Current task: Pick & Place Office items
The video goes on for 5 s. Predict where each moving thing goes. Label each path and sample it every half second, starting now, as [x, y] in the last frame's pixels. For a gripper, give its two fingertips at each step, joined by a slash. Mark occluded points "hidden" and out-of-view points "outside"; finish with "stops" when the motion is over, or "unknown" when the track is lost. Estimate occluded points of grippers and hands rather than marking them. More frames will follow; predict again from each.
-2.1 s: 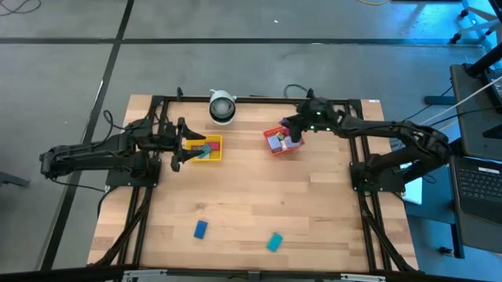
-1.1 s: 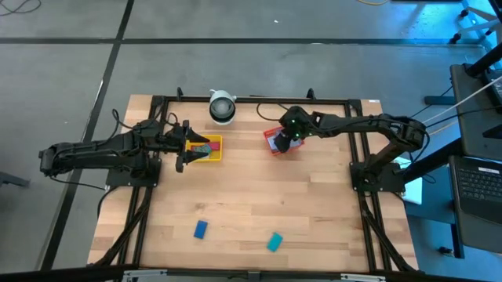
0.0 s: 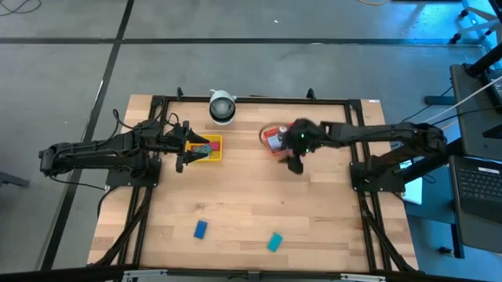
robot's left gripper: [210, 142]/[209, 154] [210, 142]/[209, 154] [210, 143]/[209, 154] [210, 144]/[208, 156] [209, 146]/[208, 157] [209, 148]/[208, 159] [209, 148]/[208, 159] [209, 152]/[207, 163] [208, 153]/[207, 164] [208, 154]/[206, 164] [208, 160]/[205, 170]
robot's right gripper: [278, 159]/[279, 149] [282, 204]/[278, 192] [278, 216]/[274, 203] [276, 235]/[271, 223] [277, 246]/[272, 234] [278, 241]/[271, 229] [281, 245]/[275, 233] [285, 253]/[280, 241] [289, 265]/[284, 252] [288, 268]/[283, 255] [290, 262]/[286, 249]

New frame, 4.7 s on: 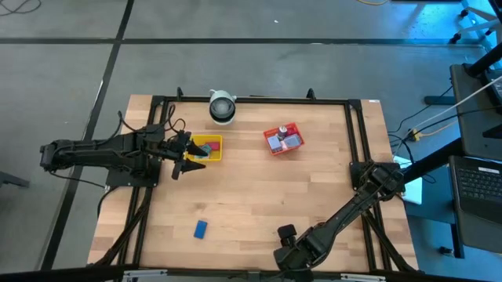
robot's right gripper: [288, 265]/[284, 252] [290, 258]/[286, 245] [283, 248]/[278, 236] [276, 235]/[272, 223] [277, 229]/[273, 216] [283, 240]/[278, 226] [282, 239]/[274, 226] [283, 234]/[273, 222] [283, 234]/[274, 223] [282, 231]/[276, 225] [272, 204]/[268, 196]

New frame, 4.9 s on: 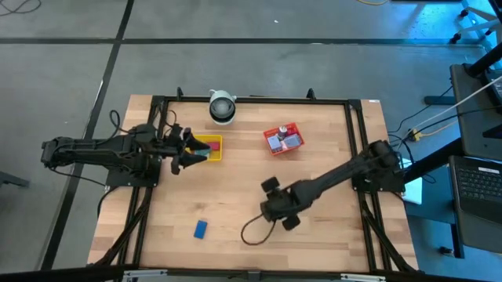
teal eraser: hidden [281, 166] [288, 150] [268, 144] [258, 139] [257, 139] [256, 142] [256, 145] [255, 143] [254, 140] [253, 138]
robot's left gripper: [210, 148]/[208, 158] [203, 141]/[200, 152] [219, 130]/[219, 136] [232, 128]/[235, 134] [244, 135]/[249, 142] [251, 136]/[256, 143] [253, 138]/[256, 142] stops
robot's right gripper: [274, 209]/[270, 202] [281, 175]/[279, 167] [288, 154]/[289, 145] [267, 149]/[269, 140] [256, 144]/[259, 136] [256, 144]/[258, 136] [254, 145]/[257, 137] stops

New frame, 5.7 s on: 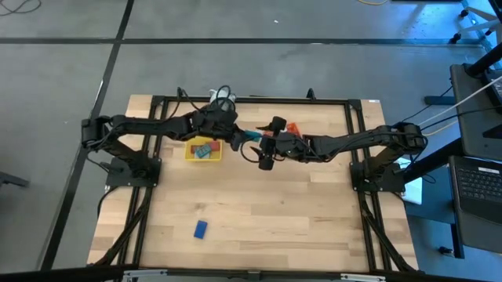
teal eraser: [253, 136] [219, 137] [204, 138] [202, 146] stops
robot's left gripper: [253, 137]/[254, 138] [225, 132]/[226, 134] [204, 137]/[205, 139] [202, 146]/[204, 148] [199, 149]/[201, 151] [197, 142]/[203, 148] [204, 144]/[210, 148] [210, 188]/[216, 193] [207, 215]/[214, 221] [192, 216]/[203, 221] [199, 225]/[210, 228]
robot's right gripper: [251, 147]/[257, 129] [255, 144]/[260, 129] [248, 151]/[253, 139] [281, 152]/[282, 140] [285, 157]/[286, 145] [285, 159]/[286, 147] [285, 161]/[286, 149] [286, 166]/[286, 154] [287, 174]/[286, 162] [288, 177]/[287, 165] [290, 183]/[288, 171]

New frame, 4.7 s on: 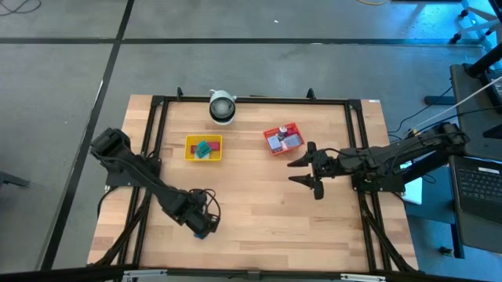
blue eraser: [201, 230] [200, 230] [198, 230] [198, 230] [198, 230] [198, 230] [211, 206] [207, 150] [211, 141] [209, 143] [208, 147]
robot's left gripper: [195, 219]/[206, 223] [198, 226]/[209, 230] [196, 226]/[207, 229] [191, 224]/[203, 228] [193, 223]/[206, 226] [193, 226]/[204, 231] [209, 208]/[216, 212] [207, 152]/[213, 156] [210, 139]/[214, 143] [209, 143]/[213, 147] [207, 146]/[212, 150]
robot's right gripper: [288, 178]/[287, 166] [290, 185]/[288, 172] [291, 187]/[288, 174] [291, 188]/[288, 174] [292, 190]/[289, 177] [293, 193]/[290, 179] [293, 193]/[290, 179] [305, 166]/[305, 152] [338, 155]/[335, 141] [335, 153]/[332, 141] [333, 154]/[330, 141]

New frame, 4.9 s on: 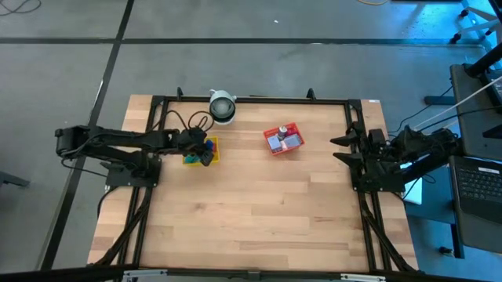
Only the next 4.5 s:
robot's left gripper: [207, 146]/[212, 150] [207, 146]/[212, 151] [205, 147]/[210, 151] [204, 150]/[210, 155] [203, 147]/[210, 153] [205, 123]/[210, 131] [198, 132]/[199, 142] [201, 139]/[201, 150] stops
robot's right gripper: [333, 154]/[331, 141] [333, 154]/[330, 141] [333, 154]/[330, 141] [332, 154]/[330, 141] [332, 155]/[330, 142] [344, 145]/[343, 133] [341, 158]/[338, 146] [330, 176]/[326, 162] [322, 183]/[318, 169] [317, 173]/[316, 160]

